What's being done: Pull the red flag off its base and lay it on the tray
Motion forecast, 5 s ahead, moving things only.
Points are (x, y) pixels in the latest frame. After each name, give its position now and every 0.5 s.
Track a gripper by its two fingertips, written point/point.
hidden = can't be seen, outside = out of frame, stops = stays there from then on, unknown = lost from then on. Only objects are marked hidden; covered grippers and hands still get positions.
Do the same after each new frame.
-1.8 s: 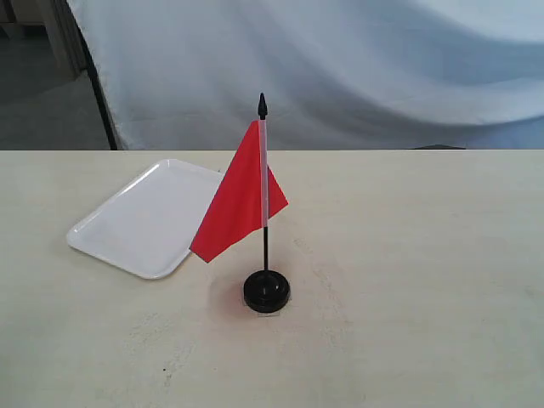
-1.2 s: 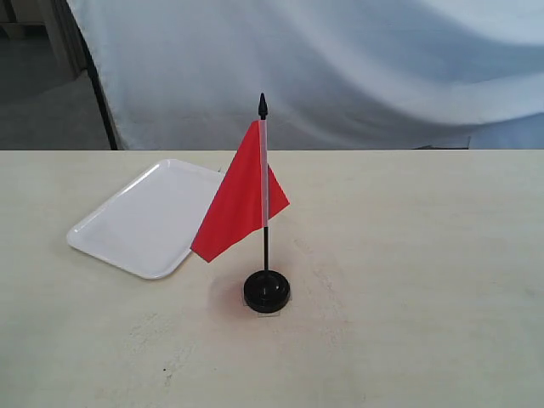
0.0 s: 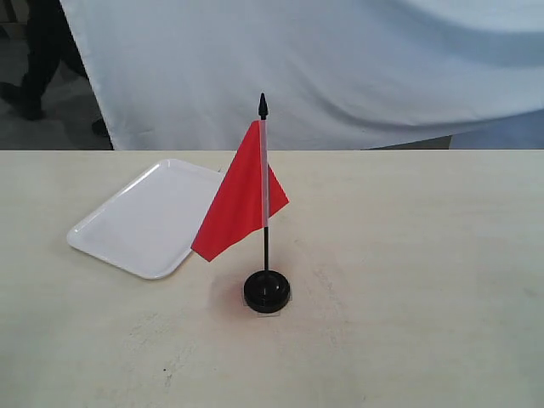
red flag on a black pole: (243, 196) (243, 196) (243, 196) (243, 196) (243, 196) (243, 196) (249, 191) (249, 133) (229, 133) (209, 158) (201, 173)
robot's right gripper: outside (338, 246)/(338, 246) (298, 255)/(298, 255) (275, 248)/(294, 216) (256, 245)/(275, 216) (243, 240)/(259, 213) (252, 223)/(253, 220) (231, 142)/(233, 142) (181, 137)/(183, 139) (157, 167)/(160, 169) (137, 165)/(170, 194)

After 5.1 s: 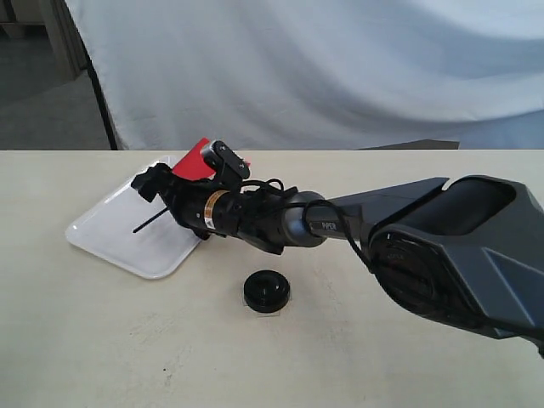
robot's right gripper: (132, 161)/(171, 194) (117, 159)/(164, 177) (203, 151)/(203, 151) (386, 107)/(386, 107) (524, 181)/(524, 181) outside outside outside outside outside outside

